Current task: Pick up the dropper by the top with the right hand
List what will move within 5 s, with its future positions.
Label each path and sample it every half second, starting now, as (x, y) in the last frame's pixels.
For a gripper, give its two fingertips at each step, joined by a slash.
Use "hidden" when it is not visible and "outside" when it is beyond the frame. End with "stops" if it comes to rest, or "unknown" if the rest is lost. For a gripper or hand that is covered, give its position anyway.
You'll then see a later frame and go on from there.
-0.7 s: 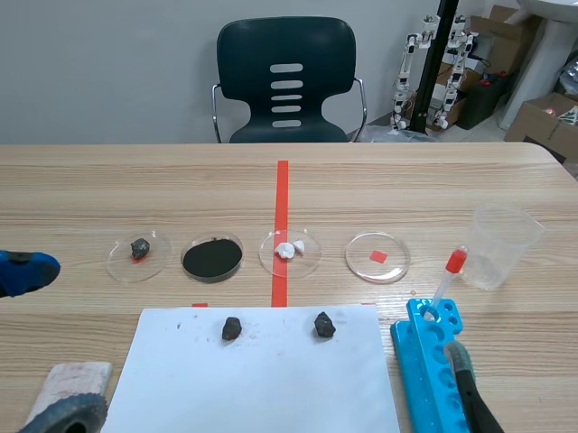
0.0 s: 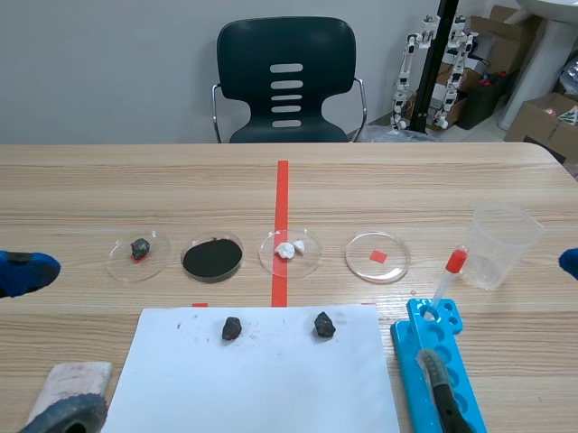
right gripper: (424, 354)/(562, 261) (424, 354)/(562, 261) (430, 355)/(563, 267) (455, 343)/(567, 284) (455, 291)/(561, 242) (436, 272)/(529, 223) (432, 275)/(509, 231) (429, 270)/(489, 236) (438, 265)/(480, 241) (447, 260)/(471, 246) (452, 255)/(469, 246)

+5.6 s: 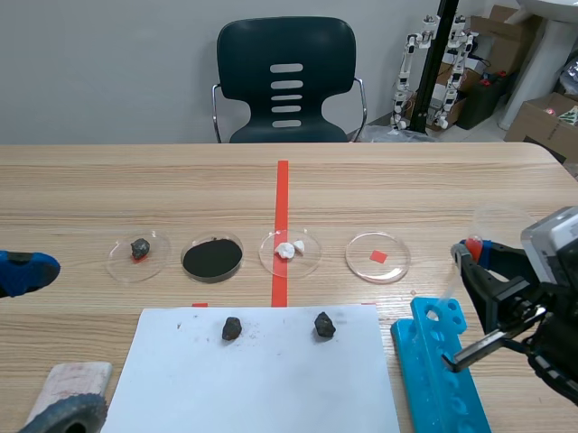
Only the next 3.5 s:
clear plastic dropper with red bulb: (455, 278) (455, 259) (455, 241) (459, 220) (480, 187) (480, 191) stops
right gripper: (458, 249)/(468, 245) (456, 228)/(468, 223) (455, 206)/(467, 200) (457, 183)/(472, 175) (477, 149)/(496, 141) (475, 153)/(493, 146) stops

